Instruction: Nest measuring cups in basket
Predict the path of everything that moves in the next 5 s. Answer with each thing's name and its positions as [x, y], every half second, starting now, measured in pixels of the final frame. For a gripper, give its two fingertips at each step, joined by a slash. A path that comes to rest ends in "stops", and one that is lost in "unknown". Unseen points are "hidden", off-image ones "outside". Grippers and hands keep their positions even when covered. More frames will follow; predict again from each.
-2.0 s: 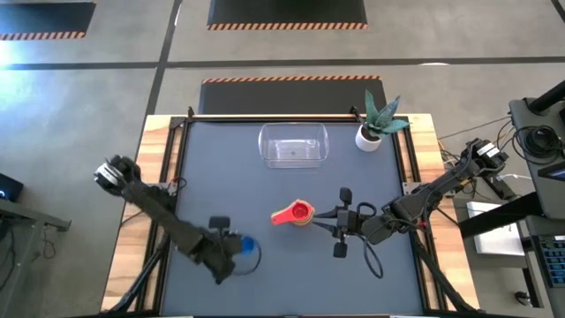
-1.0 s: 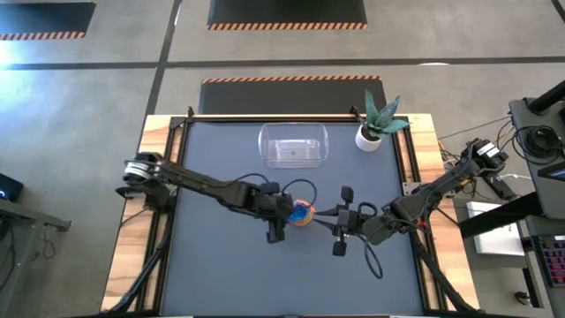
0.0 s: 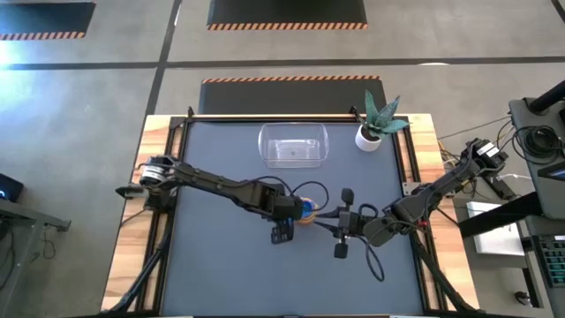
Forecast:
blue measuring cup: [299, 208] [300, 208] [302, 208] [302, 209] [302, 209] [303, 209] [303, 209] [303, 206] [299, 197] [295, 173] [292, 145]
red measuring cup: [296, 211] [298, 211] [298, 211] [299, 211] [300, 210] [301, 210] [301, 210] [302, 207] [298, 198] [296, 174] [293, 147]
orange measuring cup: [298, 212] [298, 212] [299, 212] [300, 212] [301, 211] [302, 211] [302, 211] [303, 208] [300, 199] [297, 175] [295, 148]
yellow measuring cup: [298, 213] [299, 213] [300, 213] [301, 212] [302, 212] [303, 212] [303, 212] [304, 210] [301, 201] [298, 177] [296, 150]
robot's left gripper: [285, 209]/[288, 225] [286, 204]/[290, 223] [287, 204]/[290, 220] [285, 211]/[286, 219] [285, 209]/[287, 219] [286, 207]/[288, 219] [286, 209]/[288, 216] [286, 207]/[287, 214] [283, 198]/[284, 205] [279, 170]/[280, 177] [277, 135]/[278, 142]

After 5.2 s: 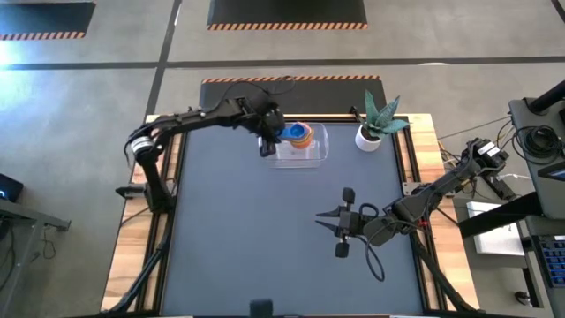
blue measuring cup: [290, 133] [292, 138] [293, 143] [290, 144] [287, 145] stops
red measuring cup: [292, 134] [294, 140] [293, 145] [291, 146] stops
orange measuring cup: [294, 135] [295, 142] [294, 147] stops
yellow measuring cup: [295, 137] [296, 143] [295, 148] stops
robot's left gripper: [278, 134]/[279, 140] [281, 140]/[282, 146] [281, 143]/[282, 149] [278, 144]/[279, 151] [277, 140]/[278, 150] [275, 124]/[276, 135] [246, 135]/[246, 135] [197, 157]/[197, 157] [195, 181]/[195, 182] [210, 190]/[210, 190] [216, 196]/[216, 196]
robot's right gripper: [316, 220]/[316, 216] [316, 220]/[316, 216] [316, 220]/[316, 216] [316, 220]/[316, 216] [316, 220]/[316, 216] [315, 210]/[315, 206] [331, 182]/[331, 179] [372, 162]/[372, 159] [368, 171]/[368, 168] [369, 169]/[369, 167] [360, 181]/[360, 181]

